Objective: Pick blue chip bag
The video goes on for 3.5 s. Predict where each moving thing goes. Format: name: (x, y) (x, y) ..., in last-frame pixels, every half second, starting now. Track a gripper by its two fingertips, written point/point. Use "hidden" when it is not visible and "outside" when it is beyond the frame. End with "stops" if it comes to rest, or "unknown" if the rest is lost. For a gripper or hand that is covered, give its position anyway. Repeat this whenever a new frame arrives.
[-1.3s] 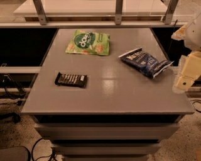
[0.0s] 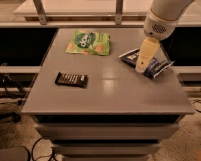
blue chip bag: (145, 63) (145, 63) (145, 63) (145, 61) (144, 60) (142, 57) (142, 48) (141, 44)
robot gripper: (139, 70)/(149, 43) (138, 71)/(147, 46) (136, 71)/(145, 49) (138, 69)/(145, 52) (141, 67)/(145, 54) (142, 63)/(144, 55) (143, 52)/(145, 46) (143, 48)/(145, 42)

